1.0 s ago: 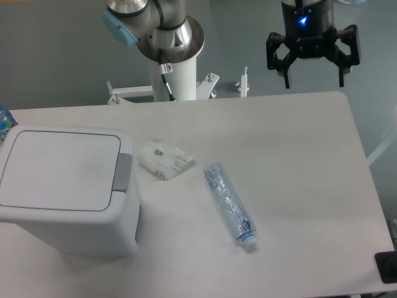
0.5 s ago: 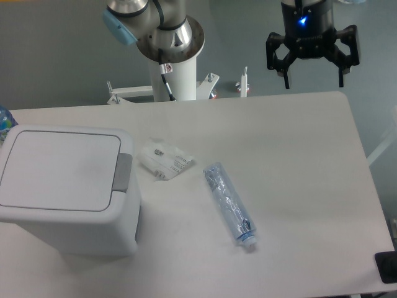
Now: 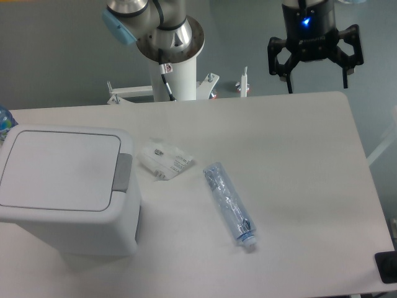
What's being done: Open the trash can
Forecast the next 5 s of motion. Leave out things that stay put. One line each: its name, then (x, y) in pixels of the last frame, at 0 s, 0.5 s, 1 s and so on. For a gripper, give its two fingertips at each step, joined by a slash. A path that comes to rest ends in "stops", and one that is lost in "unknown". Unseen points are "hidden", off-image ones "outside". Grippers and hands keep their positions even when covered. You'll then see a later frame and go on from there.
white trash can lid: (60, 170) (60, 170) (60, 170) (60, 170) (60, 170) (60, 170) (60, 170) (60, 170) (60, 170) (37, 153) (6, 144)
gripper: (343, 85)/(293, 91) (331, 98)/(281, 109) (285, 135)/(235, 147) (212, 173)/(163, 183) (184, 178)/(137, 185) (174, 176)/(127, 184) stops

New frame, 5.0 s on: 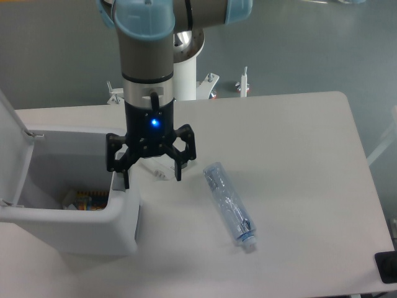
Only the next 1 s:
gripper: (175, 178)/(128, 185) (233, 166)/(188, 179) (298, 141)/(252, 154)

